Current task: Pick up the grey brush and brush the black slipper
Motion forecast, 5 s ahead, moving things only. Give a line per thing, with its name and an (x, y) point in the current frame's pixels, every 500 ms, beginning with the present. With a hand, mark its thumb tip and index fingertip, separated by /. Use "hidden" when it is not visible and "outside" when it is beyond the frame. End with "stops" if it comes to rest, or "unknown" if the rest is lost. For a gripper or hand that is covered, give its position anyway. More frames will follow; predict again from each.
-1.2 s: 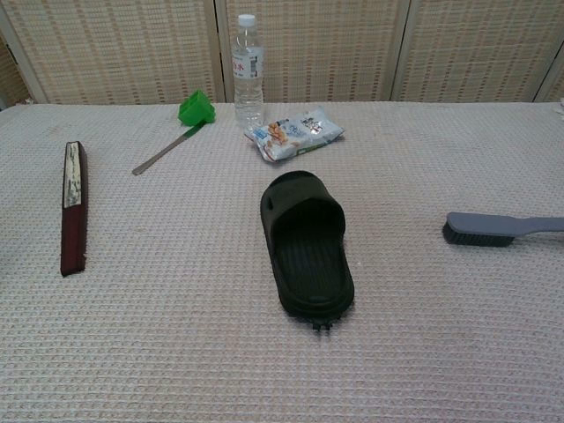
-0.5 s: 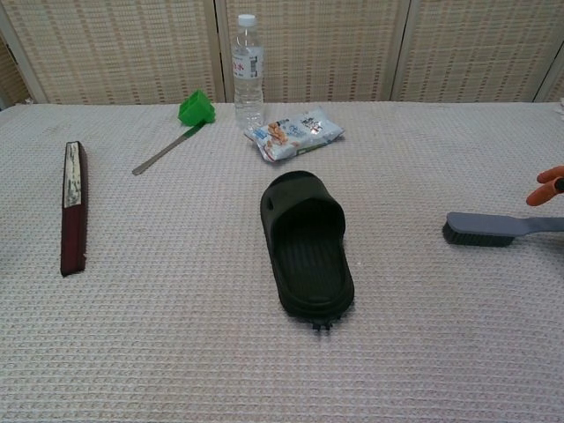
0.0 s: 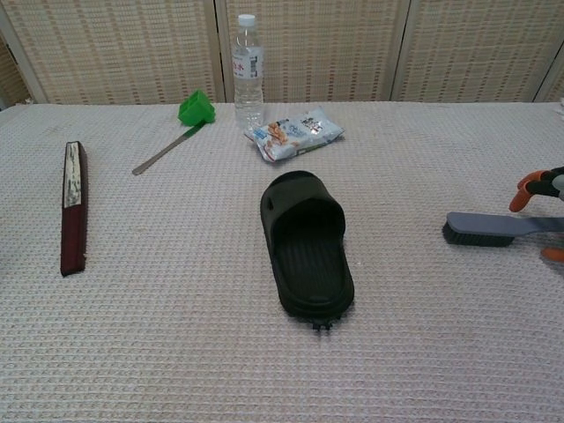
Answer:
grey brush: (516, 228) (516, 231) (513, 232) (514, 233) (515, 231) (512, 216) (472, 185) (395, 173) (351, 179) (359, 181) (358, 180)
right robot hand: (543, 254)/(512, 209) (536, 249)/(530, 225) (530, 244)/(530, 226) (525, 248)/(532, 229) (525, 246)/(533, 228) (519, 224)/(524, 211) (475, 193)/(482, 182) (395, 180)/(403, 169) (351, 185)/(360, 176) (361, 186)/(369, 177) (359, 184)/(367, 175)

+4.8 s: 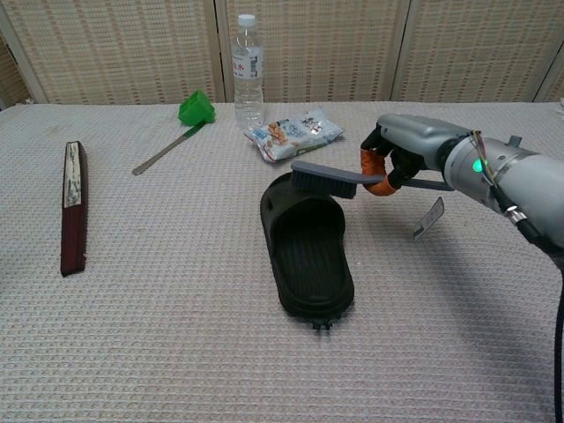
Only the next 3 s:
grey brush: (364, 181) (348, 178) (366, 182) (342, 175) (444, 200) (477, 229) (481, 236)
right robot hand: (365, 185)/(374, 176) (350, 182)/(358, 174) (370, 188)/(379, 179) (345, 179)/(353, 171) (456, 202)/(462, 190) (498, 237)/(481, 203) (513, 249)/(462, 180)

